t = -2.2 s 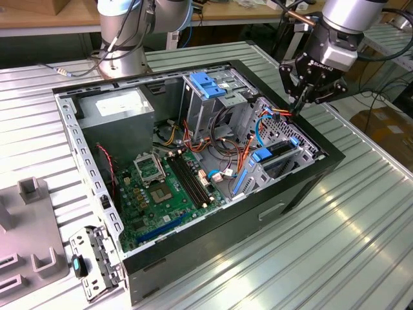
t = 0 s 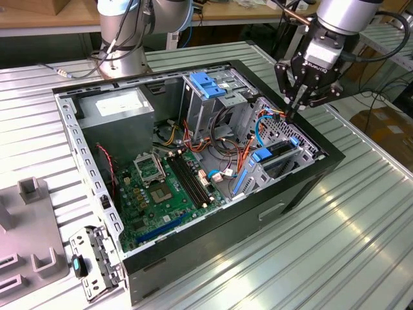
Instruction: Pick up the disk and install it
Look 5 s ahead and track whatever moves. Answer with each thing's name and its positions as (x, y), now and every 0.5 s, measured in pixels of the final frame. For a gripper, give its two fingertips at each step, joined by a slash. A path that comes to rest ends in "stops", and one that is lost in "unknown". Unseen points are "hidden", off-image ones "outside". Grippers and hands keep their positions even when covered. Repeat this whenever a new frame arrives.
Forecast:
multicoloured SATA power cable: (276, 113) (275, 114) (275, 114) (275, 116) (276, 122) (275, 124) (274, 125) stops
gripper: (288, 111)/(292, 113) (288, 112)/(292, 114) (288, 112)/(292, 114) (287, 113)/(290, 115) (291, 123)/(294, 125) (290, 124)/(293, 126) (287, 126)/(289, 128) stops

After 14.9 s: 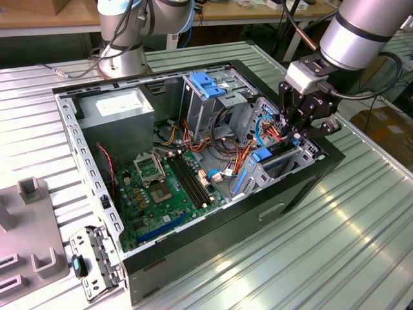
gripper: (285, 135)/(289, 139) (286, 134)/(290, 139) (288, 136)/(288, 136) (288, 136)/(288, 136) (288, 136)/(288, 136) (288, 136)/(288, 136) (289, 134)/(289, 134) (289, 133)/(289, 133) (290, 128)/(290, 129) (295, 121)/(295, 121) (293, 119)/(294, 120)

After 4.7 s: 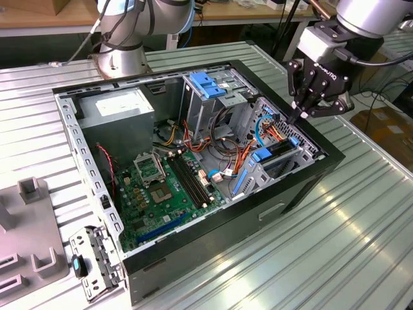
gripper: (295, 120)/(295, 120) (292, 120)/(292, 120) (290, 119)/(290, 120) (285, 115)/(285, 115) (284, 114)/(284, 114) (281, 111)/(286, 116) (277, 107)/(284, 114) (274, 109)/(281, 116) (272, 111)/(277, 117) (273, 115)/(274, 115) (273, 115)/(276, 118)

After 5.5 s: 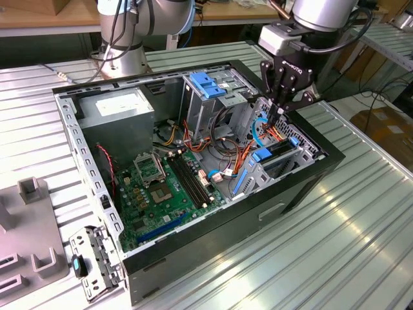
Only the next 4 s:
gripper: (272, 116)/(276, 120) (274, 118)/(274, 118) (273, 118)/(278, 123) (275, 122)/(279, 125) (276, 123)/(278, 125) (278, 126)/(280, 128) (278, 129)/(281, 131) (279, 134)/(281, 136) (280, 136)/(282, 138)

